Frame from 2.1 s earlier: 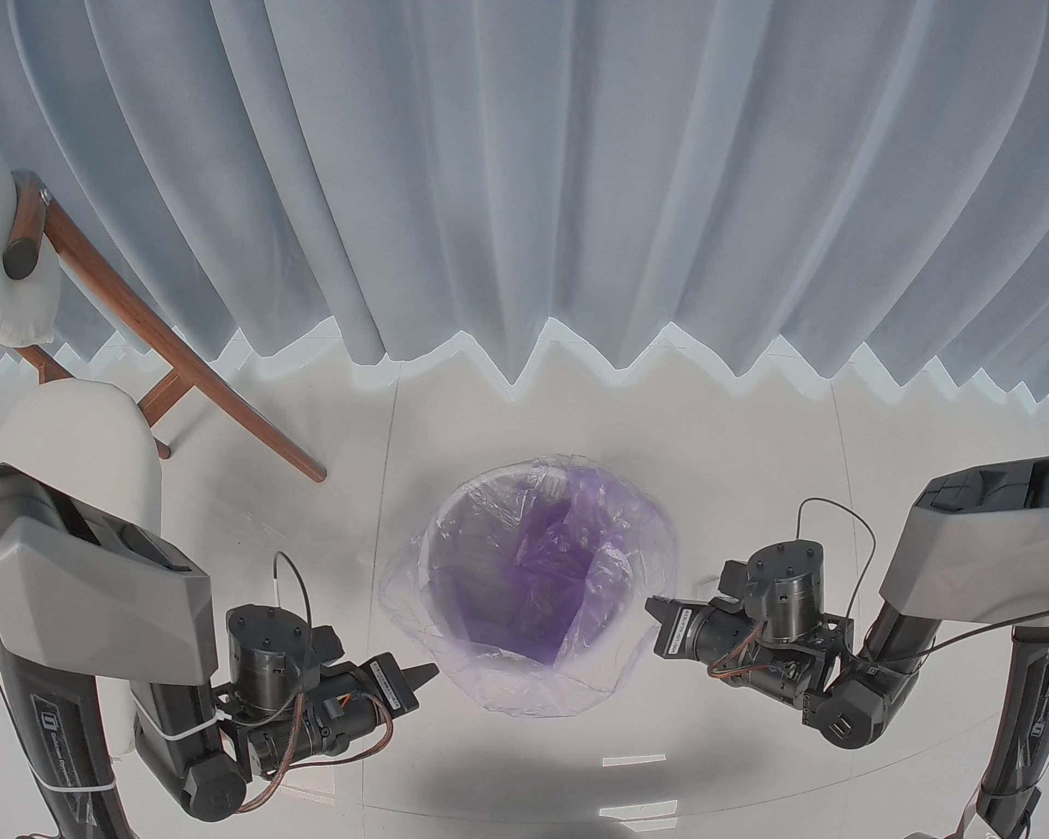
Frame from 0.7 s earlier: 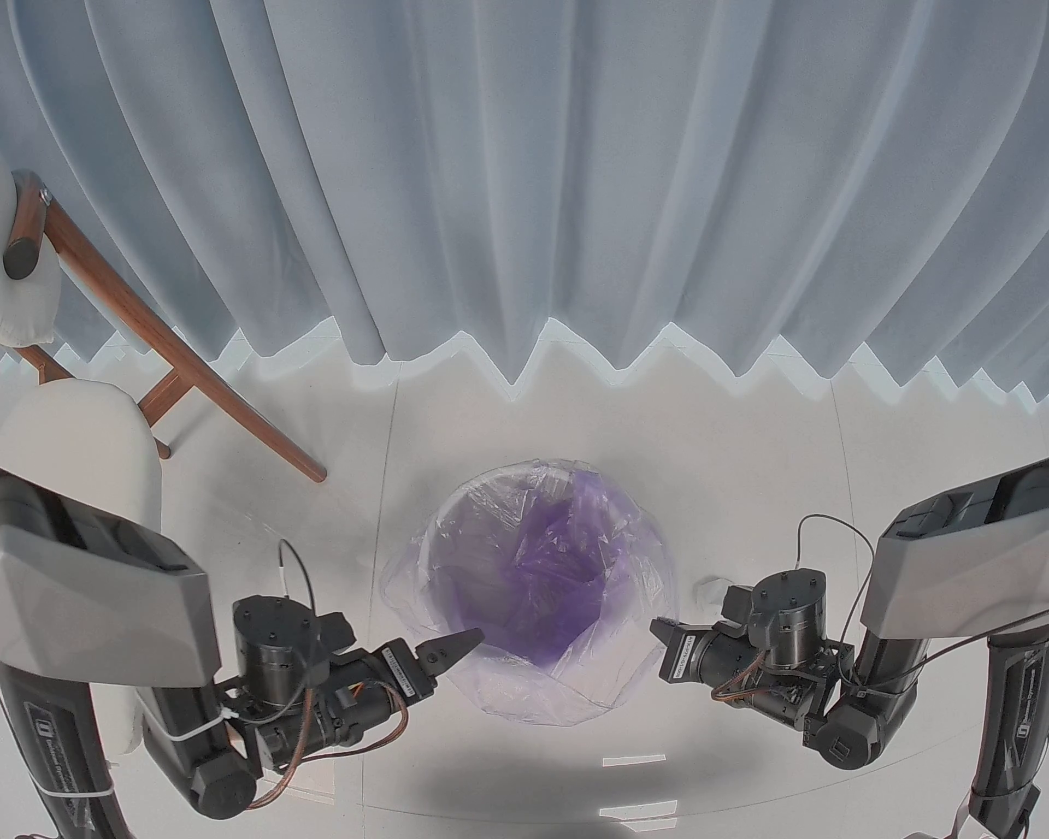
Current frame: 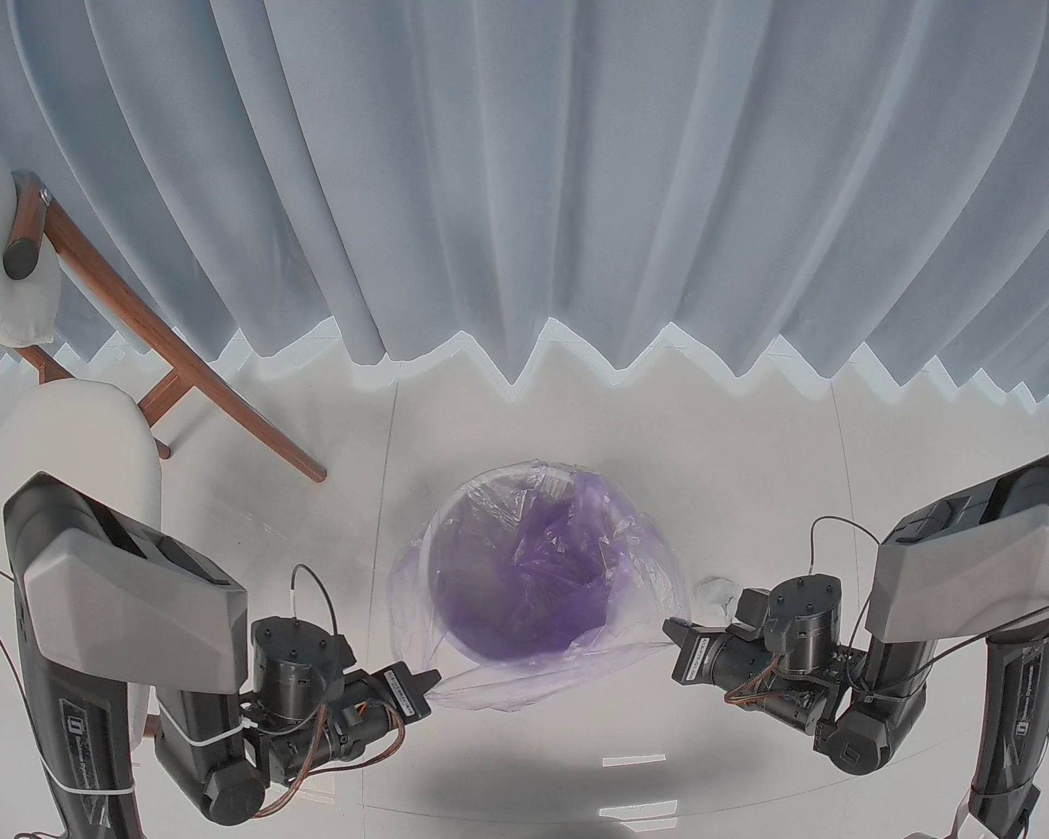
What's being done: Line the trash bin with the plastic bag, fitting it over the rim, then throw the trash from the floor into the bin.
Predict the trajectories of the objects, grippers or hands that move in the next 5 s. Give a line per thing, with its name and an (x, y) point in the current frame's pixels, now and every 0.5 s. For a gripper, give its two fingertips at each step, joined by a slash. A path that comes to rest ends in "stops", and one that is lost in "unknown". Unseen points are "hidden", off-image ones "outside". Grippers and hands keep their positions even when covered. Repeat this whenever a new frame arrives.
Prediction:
purple plastic bag: (536, 587) (533, 590) (531, 580) (515, 549) (515, 555) (516, 558) (517, 559) (515, 559) (515, 564) (518, 588) (547, 572)
white round trash bin: (526, 569) (526, 569) (524, 569) (520, 547) (518, 544) (518, 542) (518, 542) (518, 542) (519, 546) (521, 565) (554, 547)
robot's left gripper: (434, 677)/(437, 676) (443, 702)/(446, 702) (451, 687)/(454, 687) (436, 659)/(439, 658) (448, 677)/(451, 677) (416, 688)/(481, 673) (343, 665)/(413, 644) (249, 574)/(307, 557) (205, 555)/(255, 540) (159, 536)/(202, 508) (228, 577)/(248, 553)
robot's right gripper: (670, 628)/(674, 628) (671, 620)/(675, 620) (657, 619)/(661, 619) (648, 580)/(651, 581) (656, 582)/(660, 583) (639, 587)/(700, 598) (656, 575)/(719, 589) (590, 551)/(661, 572) (563, 568)/(631, 579) (604, 558)/(613, 558) (641, 523)/(650, 523)

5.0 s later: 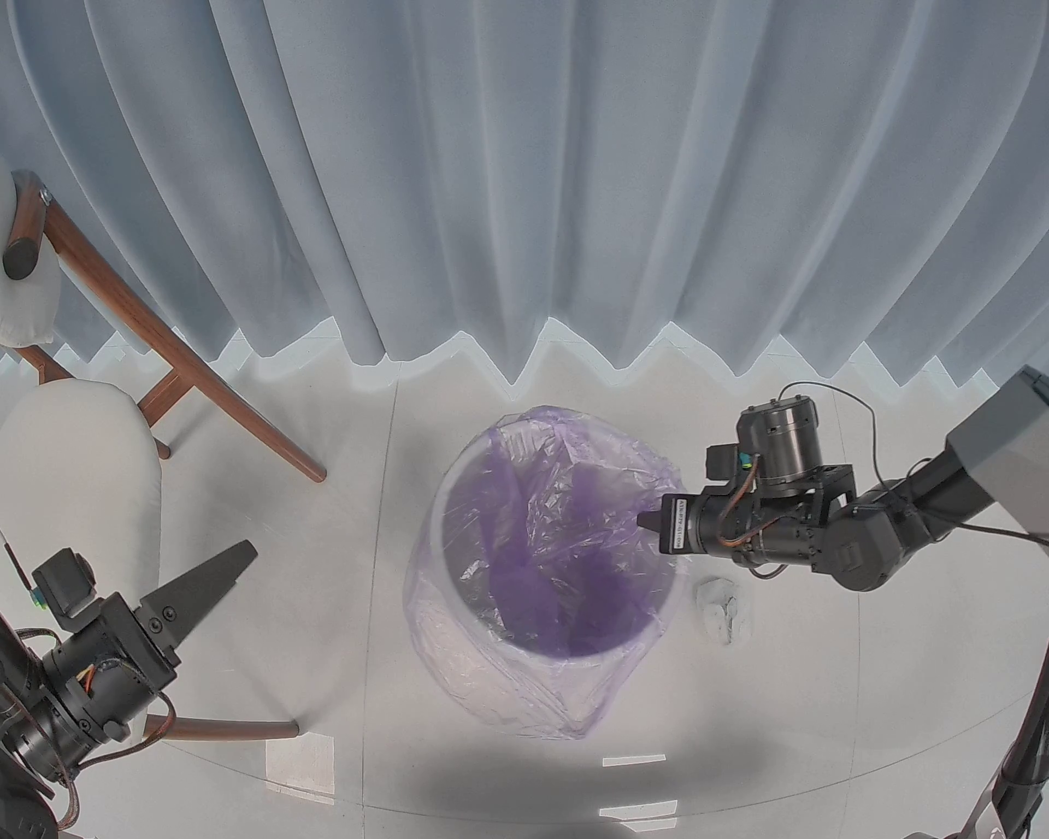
purple plastic bag: (547, 572) (610, 575) (616, 624) (619, 651) (619, 659) (617, 661) (616, 661) (613, 654) (611, 647) (609, 640) (612, 631)
white round trash bin: (554, 547) (616, 560) (625, 611) (625, 641) (624, 651) (621, 653) (620, 652) (620, 642) (618, 635) (617, 627) (620, 618)
robot's left gripper: (228, 577)/(248, 553) (251, 587)/(242, 541) (330, 531)/(312, 452) (398, 509)/(368, 411) (465, 556)/(455, 470) (478, 558)/(474, 501) (475, 539)/(475, 535) (460, 546)/(460, 542) (467, 559)/(467, 555) (459, 574)/(460, 548) (372, 584)/(365, 504)
robot's right gripper: (641, 523)/(650, 523) (701, 514)/(707, 514) (710, 544)/(716, 543) (705, 559)/(710, 557) (701, 560)/(706, 558) (698, 565)/(703, 563) (698, 557)/(703, 555) (697, 534)/(701, 534) (696, 509)/(700, 510) stops

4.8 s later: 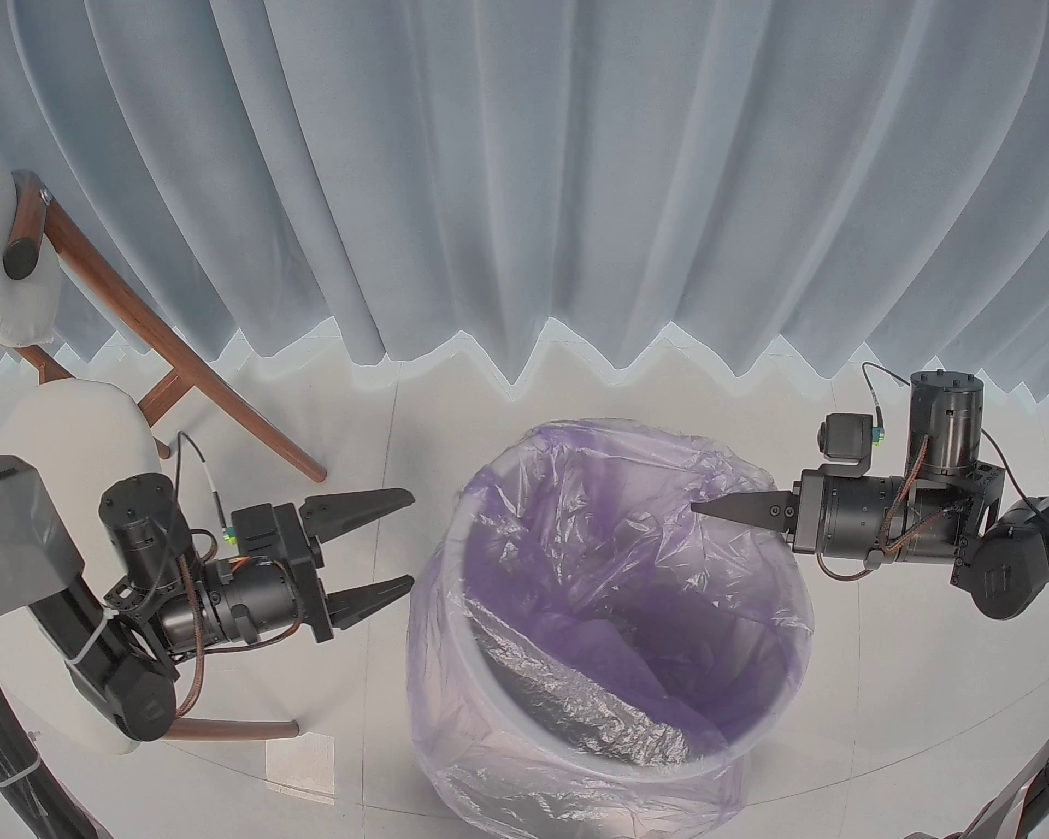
purple plastic bag: (608, 636) (618, 625) (615, 614) (584, 581) (547, 563) (529, 590) (524, 596) (536, 589) (545, 579) stops
white round trash bin: (616, 623) (624, 614) (619, 604) (588, 571) (551, 556) (530, 582) (524, 589) stops
robot's left gripper: (411, 579)/(407, 501) (337, 555)/(315, 474) (322, 534)/(338, 511) (344, 476)/(398, 449) (305, 533)/(362, 519) (280, 544)/(335, 533) (268, 539)/(326, 541) (251, 562)/(305, 573) (218, 585)/(266, 607) (214, 582)/(259, 607) (222, 585)/(267, 610)
robot's right gripper: (698, 508)/(702, 508) (705, 501)/(710, 500) (710, 515)/(718, 515) (679, 497)/(687, 497) (630, 502)/(638, 501) (602, 537)/(611, 536) (597, 539)/(624, 537) (615, 549)/(675, 549) (666, 529)/(725, 535) (612, 513)/(669, 525) (618, 505)/(662, 538)

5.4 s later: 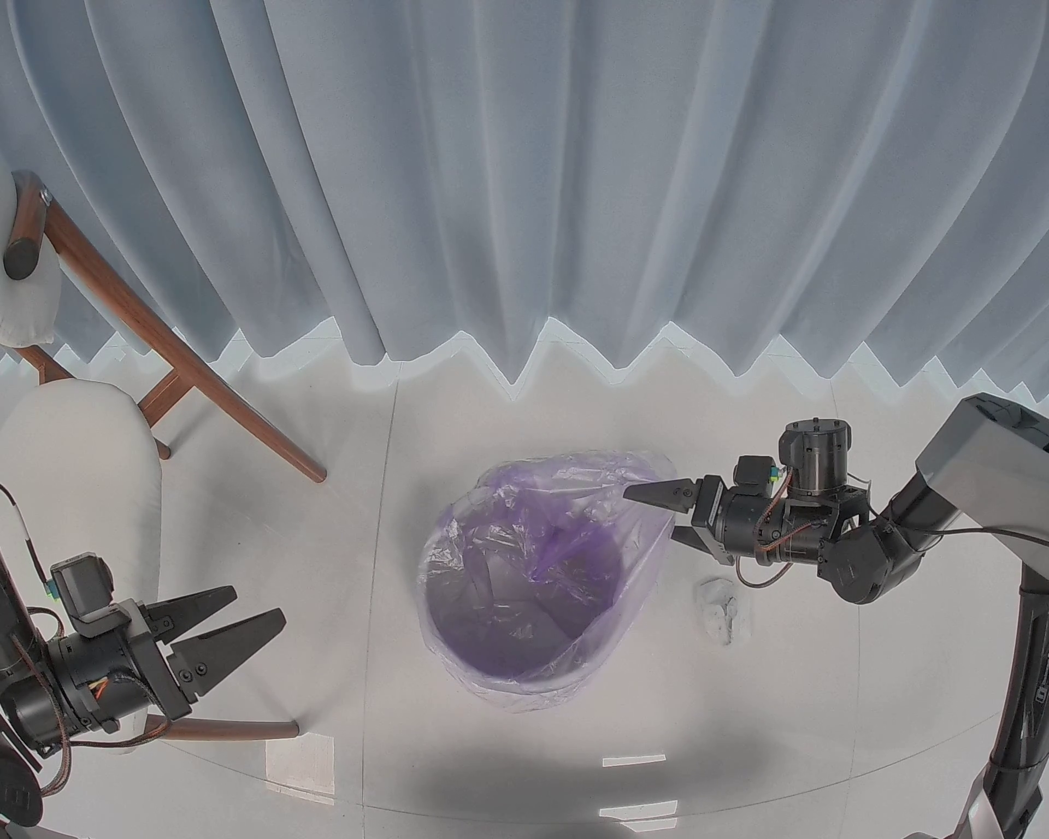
robot's left gripper: (233, 593)/(278, 619) (291, 576)/(336, 602) (460, 511)/(506, 473) (580, 455)/(582, 453) (625, 488)/(627, 486) (619, 483)/(621, 481) (611, 440)/(613, 438) (569, 349)/(571, 346) (420, 302)/(421, 298) (383, 295)/(384, 291) (367, 313)/(368, 309)
robot's right gripper: (629, 498)/(665, 534) (624, 520)/(654, 556) (624, 513)/(656, 544) (622, 528)/(654, 552) (613, 531)/(646, 553) (621, 494)/(652, 518) (653, 486)/(685, 503) (673, 496)/(705, 506) (679, 500)/(703, 500) (660, 562)/(662, 562) (640, 526)/(642, 525)

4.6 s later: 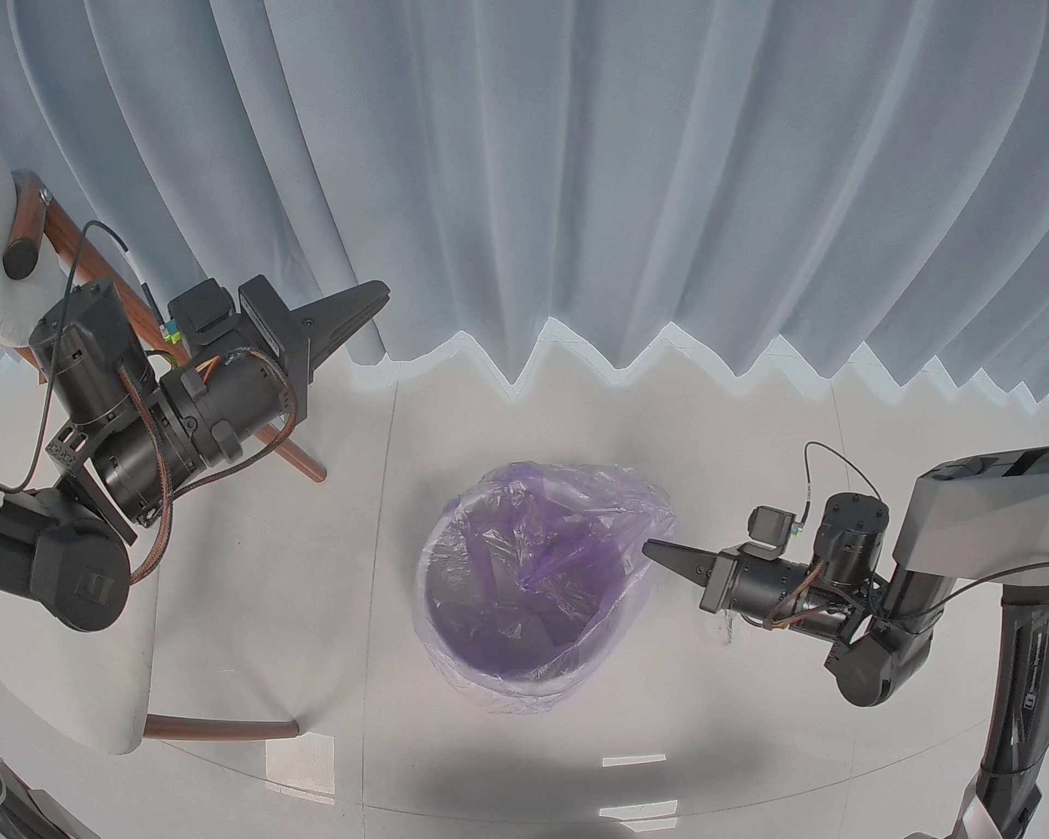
purple plastic bag: (539, 582) (536, 582) (534, 585) (533, 588) (534, 588) (533, 539) (532, 496) (531, 462) stops
white round trash bin: (521, 590) (524, 590) (525, 589) (526, 588) (526, 588) (526, 537) (524, 492) (523, 456) stops
crumpled white tissue: (721, 610) (721, 610) (721, 610) (721, 610) (721, 610) (720, 572) (716, 536) (713, 508) (717, 503) (739, 483) (730, 480)
robot's left gripper: (380, 294)/(381, 290) (365, 314)/(366, 310) (362, 337)/(363, 333) (331, 331)/(331, 328) (278, 413)/(278, 410) (248, 483)/(248, 480) (204, 514)/(204, 511) (183, 555)/(183, 554) (164, 560)/(164, 559) (154, 556)/(154, 554) (146, 533)/(146, 531)
robot's right gripper: (649, 552)/(651, 552) (640, 523)/(642, 523) (632, 540)/(634, 539) (632, 542)/(634, 542) (725, 544)/(727, 545) (759, 543)/(762, 542) (722, 548)/(760, 543) (686, 516)/(741, 502) (702, 513)/(721, 506) (738, 490)/(744, 489) (751, 487)/(757, 486)

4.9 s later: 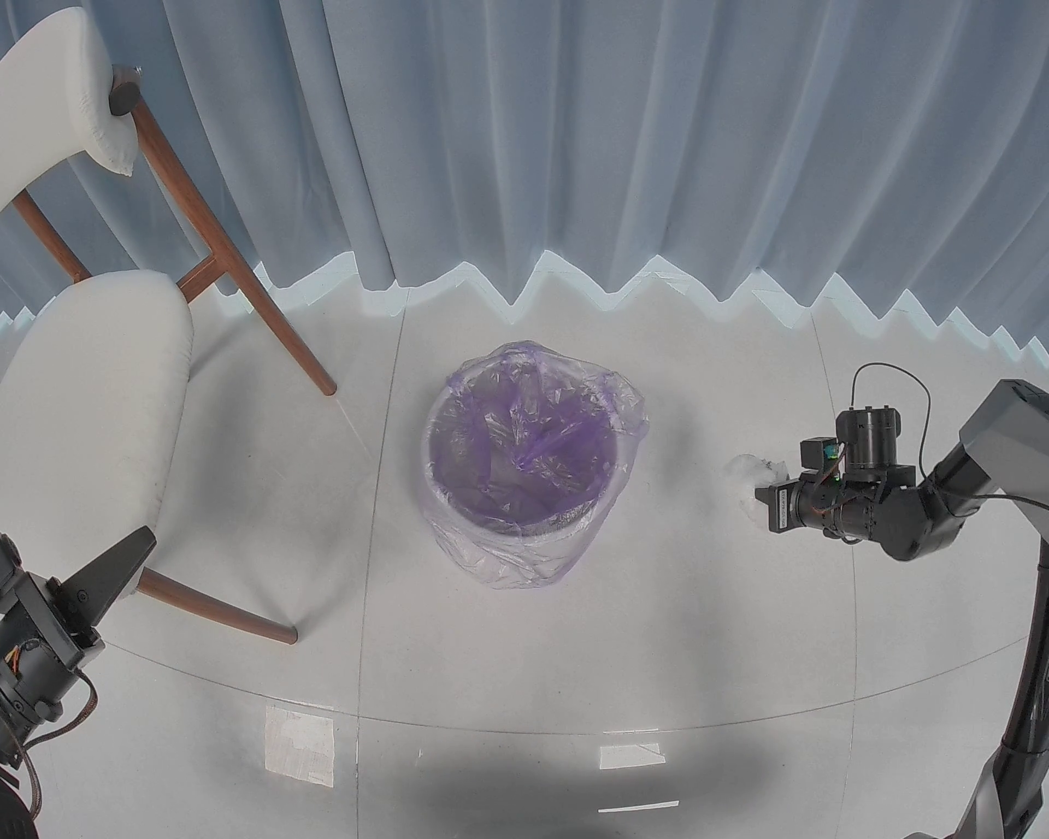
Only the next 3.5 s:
crumpled white tissue: (757, 487) (619, 452) (543, 449) (507, 468) (493, 475) stops
robot's left gripper: (147, 536)/(147, 535) (141, 509)/(141, 507) (140, 491)/(140, 490) (125, 488)/(125, 488) (94, 576)/(95, 577) (100, 678)/(104, 681) (98, 719)/(102, 722) (89, 724)/(93, 727)
robot's right gripper: (759, 497)/(764, 496) (630, 452)/(636, 448) (511, 427)/(563, 399) (600, 402)/(664, 376) (816, 438)/(869, 405) (967, 596)/(1016, 549) (960, 722)/(1019, 673) (975, 711)/(1032, 668)

